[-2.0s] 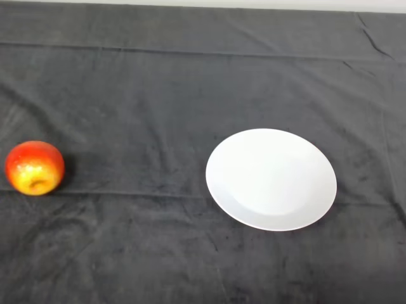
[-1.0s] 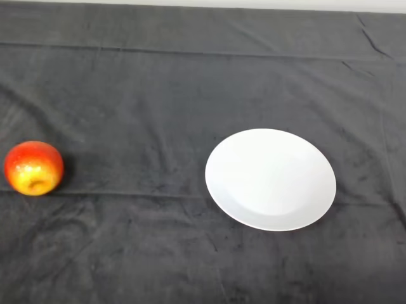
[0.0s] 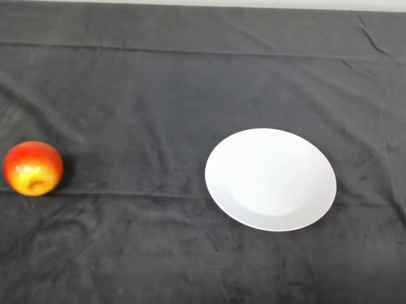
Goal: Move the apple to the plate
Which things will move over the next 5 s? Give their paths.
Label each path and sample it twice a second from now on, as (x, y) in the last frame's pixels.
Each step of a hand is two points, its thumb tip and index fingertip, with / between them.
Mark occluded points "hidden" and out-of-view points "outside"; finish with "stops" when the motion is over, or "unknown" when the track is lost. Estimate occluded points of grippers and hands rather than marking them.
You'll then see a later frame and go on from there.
red and yellow apple: (34, 168) (34, 168) (34, 168) (34, 168) (79, 161) (141, 156) (159, 169) (152, 163) (180, 177) (180, 177) (188, 136)
black robot hand: outside outside (29, 227)/(0, 120) (72, 226)/(0, 111) (122, 220)/(41, 105) (129, 222)/(58, 105) (153, 217)/(91, 102) (185, 218)/(133, 101) (200, 206)/(192, 143) (200, 206)/(192, 144) (207, 170)/(204, 99)

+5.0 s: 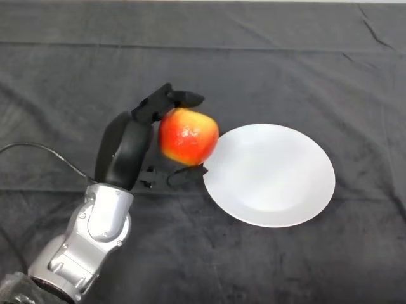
red and yellow apple: (188, 136) (207, 146) (244, 186) (256, 186) (261, 166) (265, 144) (266, 141) (266, 151) (264, 146) (266, 154) (265, 151)
black robot hand: (207, 170)/(204, 99) (226, 181)/(223, 108) (259, 220)/(265, 151) (270, 222)/(278, 153) (265, 242)/(258, 113) (247, 227)/(236, 87) (181, 182)/(132, 23) (69, 163)/(0, 19) outside outside outside

